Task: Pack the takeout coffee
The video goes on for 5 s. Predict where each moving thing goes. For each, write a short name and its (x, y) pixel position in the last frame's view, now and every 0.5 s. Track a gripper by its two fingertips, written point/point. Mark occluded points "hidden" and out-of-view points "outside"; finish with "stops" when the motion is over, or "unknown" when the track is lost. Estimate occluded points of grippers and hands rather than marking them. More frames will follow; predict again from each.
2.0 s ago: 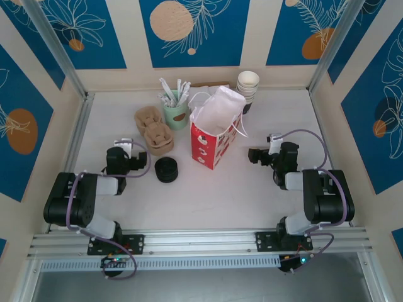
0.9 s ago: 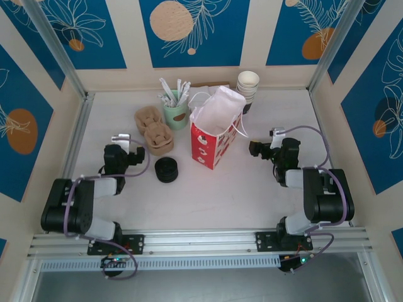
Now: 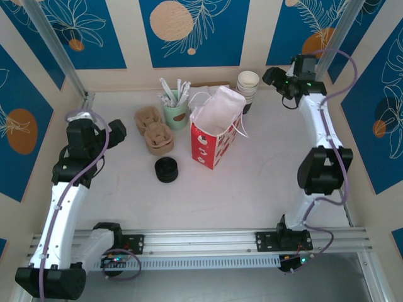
green paper cup: (247, 84) (247, 84) (247, 84) (247, 84) (247, 84) (248, 80) (255, 61) (267, 88) (263, 129) (232, 174) (215, 184)
robot's left gripper: (95, 136)/(118, 125) (105, 134)/(127, 125) (105, 134)/(128, 125) (106, 134)/(128, 125) (106, 134)/(128, 125) (108, 134)/(130, 125) (109, 135)/(130, 125) (114, 140)/(135, 131) (133, 156)/(151, 150) (146, 167)/(164, 163) (144, 169)/(160, 165)
robot's right gripper: (267, 77)/(280, 86) (254, 78)/(264, 83) (256, 76)/(264, 80) (257, 76)/(262, 79) (256, 79)/(260, 81) (259, 76)/(260, 76) (266, 63)/(266, 63) (295, 61)/(295, 61) (284, 135)/(285, 135) (246, 171)/(247, 171) (223, 176)/(224, 176)

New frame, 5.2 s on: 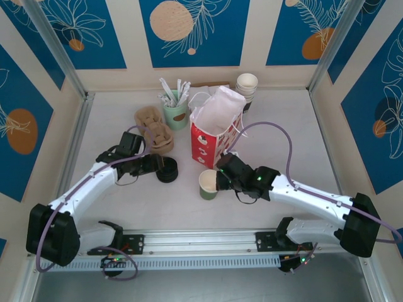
black plastic lid: (166, 167) (166, 167) (166, 167) (166, 166) (165, 161) (171, 158) (182, 164) (198, 167) (214, 169) (228, 173) (231, 183)
robot's left gripper: (147, 168)/(160, 165) (152, 169)/(161, 167) (153, 169)/(159, 168) (155, 171)/(159, 170) (155, 166)/(157, 166) (158, 160)/(160, 160) (170, 164)/(172, 164) (184, 163)/(187, 164) (196, 163)/(202, 165) (196, 152)/(205, 163) (213, 170)/(215, 185)
robot's right gripper: (220, 176)/(221, 176) (213, 181)/(216, 180) (209, 180)/(219, 178) (212, 173)/(223, 172) (214, 173)/(224, 172) (204, 168)/(215, 168) (197, 165)/(209, 164) (200, 166)/(212, 165) (219, 164)/(221, 164) (234, 172)/(237, 173) (238, 183)/(241, 184)

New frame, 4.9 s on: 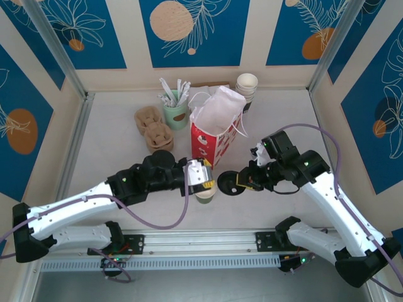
black plastic lid: (231, 183) (232, 185) (231, 184) (232, 181) (232, 177) (222, 170) (211, 167) (203, 172) (205, 179) (205, 185) (205, 186)
robot's left gripper: (211, 167)/(214, 180) (221, 182)/(220, 198) (222, 182)/(221, 190) (223, 183)/(223, 188) (225, 177)/(226, 180) (210, 166)/(211, 168) (201, 166)/(203, 167) (194, 174)/(195, 174) (196, 178)/(197, 178) (195, 183)/(196, 183) (191, 186)/(195, 185)
robot's right gripper: (237, 182)/(240, 183) (238, 184)/(240, 186) (237, 185)/(239, 186) (238, 184)/(241, 186) (236, 172)/(248, 180) (243, 164)/(258, 172) (237, 168)/(249, 174) (229, 175)/(238, 179) (223, 179)/(232, 183) (218, 180)/(227, 184) (212, 183)/(221, 186)

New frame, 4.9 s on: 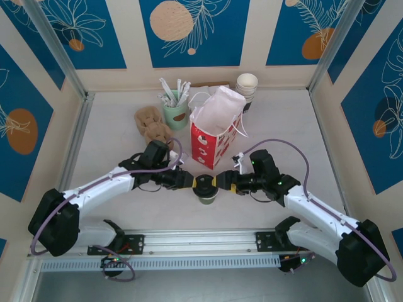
robot's left gripper: (191, 186)/(195, 185) (191, 186)/(196, 185) (193, 183)/(199, 182) (197, 185)/(203, 184) (196, 182)/(204, 182) (191, 180)/(201, 180) (194, 182)/(202, 183) (194, 184)/(202, 184) stops

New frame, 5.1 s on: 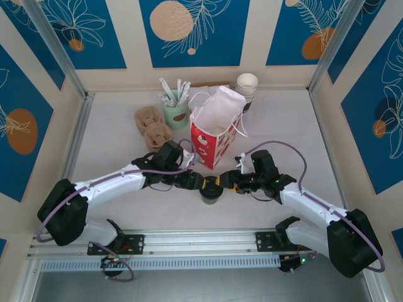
green paper cup: (211, 191) (210, 191) (209, 191) (206, 191) (199, 190) (191, 190) stops
black plastic lid: (211, 187) (210, 187) (209, 187) (206, 187) (199, 187) (190, 187) stops
brown cardboard cup carrier: (154, 127) (154, 127) (154, 127) (154, 127) (154, 127) (154, 127) (154, 127) (154, 127) (154, 127) (154, 123) (135, 111)
robot's left gripper: (199, 185)/(205, 186) (200, 178)/(207, 180) (196, 172)/(204, 175) (184, 163)/(195, 166) (175, 159)/(187, 163) (146, 154)/(159, 151) (140, 147)/(152, 141) (144, 144)/(152, 139) (149, 140)/(153, 138) (150, 134)/(151, 133) (132, 126)/(133, 126)
robot's right gripper: (217, 182)/(223, 185) (217, 181)/(225, 185) (216, 178)/(225, 181) (211, 187)/(221, 188) (201, 187)/(209, 188) (193, 185)/(202, 185) (200, 182)/(210, 183) (218, 176)/(227, 176) (225, 172)/(234, 173) (227, 171)/(235, 173) (227, 162)/(234, 162)

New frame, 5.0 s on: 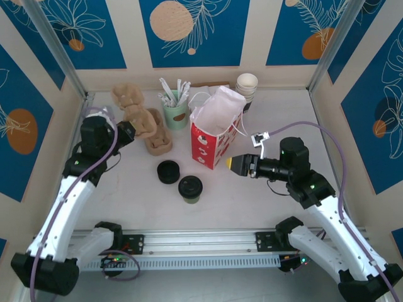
brown cardboard cup carrier: (134, 110) (153, 106) (176, 110) (189, 112) (199, 113) (202, 121) (198, 128) (197, 128) (197, 128) (198, 125) (201, 121)
robot's left gripper: (130, 126)/(131, 126) (143, 125)/(144, 124) (162, 127)/(163, 127) (170, 128)/(172, 129) (161, 113)/(173, 125) (180, 108)/(187, 126) (193, 115)/(197, 134) (195, 119)/(197, 136) (196, 122)/(197, 134) (197, 119)/(199, 129) (199, 115)/(201, 125)
robot's right gripper: (226, 161)/(234, 161) (206, 138)/(211, 136) (192, 135)/(195, 131) (194, 133)/(194, 133) (210, 133)/(210, 133) (216, 141)/(216, 141) (209, 144)/(209, 144) (207, 145)/(208, 145) (208, 145)/(208, 145) (213, 141)/(217, 141) (239, 120)/(249, 124)

